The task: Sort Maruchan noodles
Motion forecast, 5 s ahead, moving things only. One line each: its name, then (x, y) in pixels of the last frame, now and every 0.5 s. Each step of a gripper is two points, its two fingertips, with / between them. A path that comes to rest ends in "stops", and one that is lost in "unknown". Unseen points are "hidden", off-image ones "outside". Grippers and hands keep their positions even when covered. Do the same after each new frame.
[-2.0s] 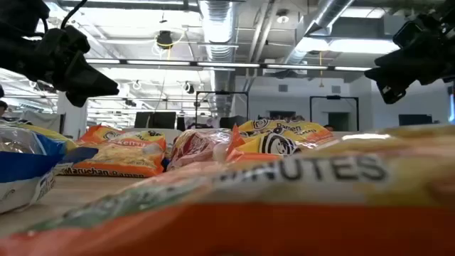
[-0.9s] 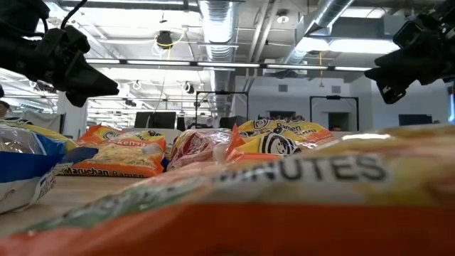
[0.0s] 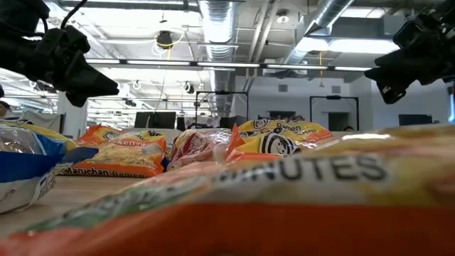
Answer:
robot's left gripper: (117, 92)/(116, 88) (118, 94)/(118, 88) (120, 90)/(122, 81) (120, 89)/(122, 80) (124, 37)/(123, 28) outside (121, 17)/(120, 8) (122, 22)/(121, 13) (121, 28)/(121, 20) stops
robot's right gripper: (376, 64)/(366, 76) (376, 64)/(366, 76) (374, 41)/(363, 54) (372, 37)/(363, 54) outside/(363, 3) outside (293, 6)/(293, 25) (285, 58)/(283, 76) (279, 103)/(275, 116) (286, 138)/(281, 146) (290, 144)/(290, 144)

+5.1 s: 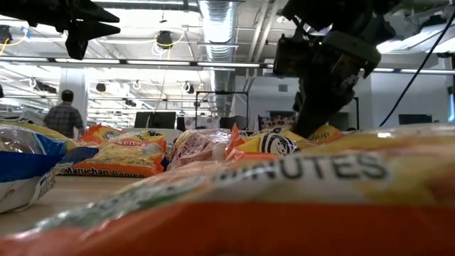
orange Maruchan ramen packet: (293, 142) (299, 104) (305, 95) (311, 93) (314, 113) (315, 126) (311, 128) (305, 129) (303, 133) (302, 139) (302, 142)
robot's left gripper: (121, 31)/(120, 23) (121, 31)/(120, 23) (121, 31)/(120, 23) (120, 38)/(121, 32) (119, 42)/(121, 36) stops
robot's right gripper: (294, 140)/(293, 140) (286, 83)/(286, 83) (289, 68)/(289, 68) (306, 84)/(306, 84) (304, 107)/(304, 107) (309, 117)/(309, 117) (298, 122)/(298, 122) (296, 122)/(296, 122) (296, 126)/(296, 125) (298, 127)/(297, 124) (302, 111)/(300, 106)

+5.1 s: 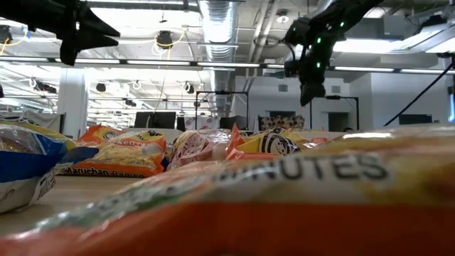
blue soy sauce ramen packet: (23, 165) (23, 165) (23, 165) (23, 165) (23, 165) (23, 165) (22, 165) (22, 164) (25, 161) (53, 157) (60, 156)
robot's left gripper: (119, 42)/(121, 36) (123, 19)/(122, 11) outside outside outside (17, 42)/outside (11, 109)/outside outside outside (70, 79)/(70, 79) (77, 86)/(76, 85)
robot's right gripper: (300, 104)/(300, 99) (282, 46)/(285, 47) (275, 11)/(280, 20) outside/(279, 2) outside/(276, 11) (270, 4)/(273, 19) (272, 1)/(273, 17) (273, 3)/(275, 19) (273, 3)/(274, 19) outside/(270, 14) outside/(269, 13)

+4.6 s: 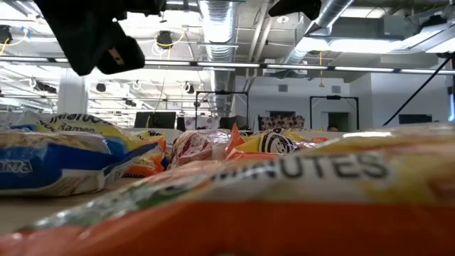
blue soy sauce ramen packet: (60, 156) (60, 156) (60, 156) (60, 156) (58, 154) (54, 149) (56, 146) (58, 142) (57, 149) (57, 153) (63, 156)
robot's left gripper: (80, 71)/(80, 71) (77, 85)/(75, 83) (98, 104)/(81, 87) (98, 126)/(76, 105) (71, 161)/(47, 139) (57, 151)/(57, 151) (86, 83)/(86, 83) (70, 81)/(70, 81) (55, 88)/(55, 88) outside outside
robot's right gripper: outside/(270, 14) outside/(269, 13) outside/(269, 13) outside/(270, 14) outside/(269, 15) outside/(269, 15) outside/(271, 14) (245, 21)/(250, 43) (191, 51)/(200, 78) (185, 42)/(194, 75) (184, 57)/(199, 87)

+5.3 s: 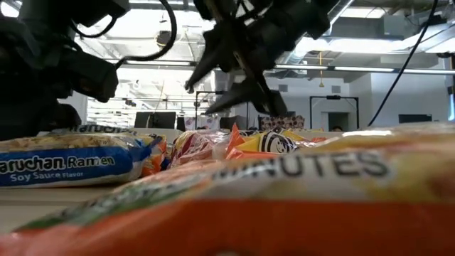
blue soy sauce ramen packet: (68, 158) (82, 159) (88, 157) (98, 158) (109, 159) (129, 159) (146, 156) (143, 142) (148, 112) (186, 69) (230, 73)
orange Maruchan ramen packet: (116, 153) hidden hidden hidden hidden hidden hidden hidden (142, 157) stops
dark red ramen packet: (206, 151) (206, 151) (206, 151) (214, 150) (225, 150) (246, 151) (256, 151) stops
orange and yellow ramen packet: (272, 151) (272, 151) (272, 151) (274, 150) (278, 150) (290, 151) stops
orange ramen packet printed MINUTES: (284, 203) (284, 203) (284, 203) (284, 202) (282, 201) (274, 199) stops
robot's left gripper: (6, 161)/(6, 161) (40, 160)/(40, 160) (41, 150)/(41, 150) (59, 150)/(59, 150) (76, 172)/(76, 172) (97, 170)/(97, 170) (111, 161)/(111, 161) (106, 125)/(106, 125) (109, 67)/(109, 67) (125, 25)/(125, 25) (139, 32)/(139, 32)
robot's right gripper: (187, 83)/(205, 111) (165, 106)/(188, 136) (175, 120)/(201, 148) (174, 121)/(199, 148) (180, 126)/(206, 153) (182, 128)/(206, 152) (200, 146)/(201, 147) (185, 129)/(185, 129) (167, 70)/(167, 70) (193, 28)/(193, 28) (239, 49)/(239, 49)

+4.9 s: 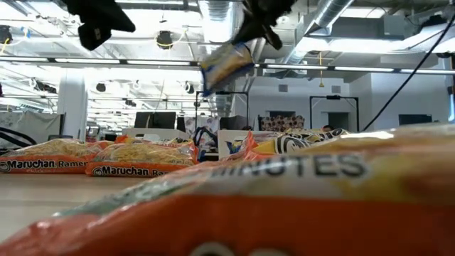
blue soy sauce ramen packet: (227, 67) (243, 99) (242, 116) (237, 128) (237, 137) (239, 142) stops
robot's left gripper: (136, 28)/(136, 28) (146, 44)/(146, 44) (144, 52)/(144, 52) (143, 54)/(143, 54) (142, 54)/(142, 54) (140, 59)/(142, 57) (144, 54)/(148, 49) (149, 37)/(150, 27) (116, 37)/(113, 22) (101, 39)/(97, 22) (100, 52)/(96, 35)
robot's right gripper: (233, 44)/(233, 44) (248, 79)/(248, 79) (240, 104)/(240, 104) (243, 119)/(243, 120) (247, 124)/(249, 125) (248, 108)/(251, 110) (257, 62)/(261, 67) (274, 14)/(277, 34) (333, 31)/(334, 56) (440, 79)/(421, 90) outside

